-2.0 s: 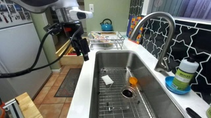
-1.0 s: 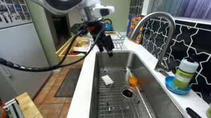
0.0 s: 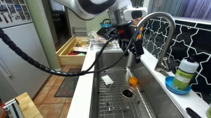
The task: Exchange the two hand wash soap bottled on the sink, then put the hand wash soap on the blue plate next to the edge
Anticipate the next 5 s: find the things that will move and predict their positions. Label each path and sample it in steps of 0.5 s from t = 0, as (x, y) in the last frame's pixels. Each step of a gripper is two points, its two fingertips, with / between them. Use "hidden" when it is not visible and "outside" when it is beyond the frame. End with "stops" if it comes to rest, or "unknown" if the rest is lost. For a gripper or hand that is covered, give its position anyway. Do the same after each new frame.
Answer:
green-labelled hand soap bottle: (184, 74) (184, 74) (184, 74) (184, 74) (184, 74) (184, 74) (184, 74) (184, 74) (185, 73) (187, 72) (195, 82)
gripper: (138, 63)/(127, 57) (162, 72)/(150, 63) (178, 73)/(163, 64) (179, 70)/(164, 62) (188, 72)/(169, 64) (194, 74)/(175, 66) (191, 74)/(175, 65) (196, 74)/(179, 65) (195, 75)/(180, 67) (197, 71)/(185, 65) outside/(200, 58)

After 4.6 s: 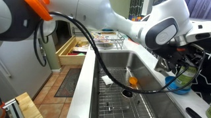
green-labelled hand soap bottle: (187, 72) (197, 85) (206, 96) hidden hidden hidden hidden hidden hidden hidden hidden
gripper: (199, 70)/(187, 64) outside/(204, 59) outside outside outside outside outside outside outside outside outside

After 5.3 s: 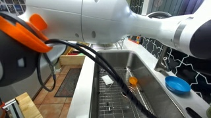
green-labelled hand soap bottle: (210, 109) (210, 109) (210, 108) (209, 99) (201, 75) (188, 72) (183, 75) (182, 76) stops
gripper: outside outside outside outside outside (208, 57)/(203, 56) (201, 66)/(197, 65) (209, 66)/(193, 60) outside/(204, 54) outside/(202, 59) (209, 95)/(184, 78)

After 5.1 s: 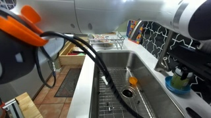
green-labelled hand soap bottle: (182, 77) (182, 77) (182, 77) (182, 77) (181, 77) (179, 78) (178, 77) (177, 77) (178, 77) (175, 72) (172, 66)
blue plate: (178, 85) (178, 85) (178, 85) (178, 85) (177, 86) (176, 86) (175, 86) (174, 86) (175, 86) (173, 82) (170, 77)
gripper: (209, 99)/(184, 81) (196, 100)/(179, 83) (190, 101)/(178, 84) (187, 104)/(177, 86) (183, 103)/(176, 91) (180, 97)/(179, 94) (181, 98)/(178, 94) (180, 101)/(177, 95) (179, 96)/(178, 96) (183, 94)/(183, 94) (184, 90)/(183, 89)

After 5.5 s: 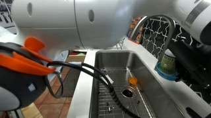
green-labelled hand soap bottle: (169, 61) (168, 58) (166, 54) (157, 57) (143, 63) (129, 66) (120, 68) (112, 68) (101, 68) (89, 68) (81, 68)
blue plate: (168, 72) (166, 69) (165, 66) (153, 70) (138, 74) (125, 77) (117, 79) (111, 79) (101, 80) (91, 80) (83, 80)
gripper: (178, 82)/(177, 82) (178, 75)/(177, 74) (176, 75)/(175, 75) (161, 81)/(160, 80) (145, 85)/(144, 84) (132, 86)/(132, 86) (126, 86)/(125, 86) (119, 85)/(119, 84) (104, 82)/(104, 82) (97, 79)/(96, 79) (93, 80)/(92, 79)

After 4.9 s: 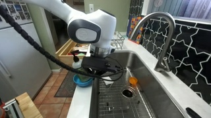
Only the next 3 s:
gripper: (93, 79)/(93, 79) (96, 79)/(91, 78) (95, 77)/(93, 77) (99, 78)/(90, 77) (97, 79)/(92, 78) (99, 80)/(92, 79) (100, 79)/(92, 78)

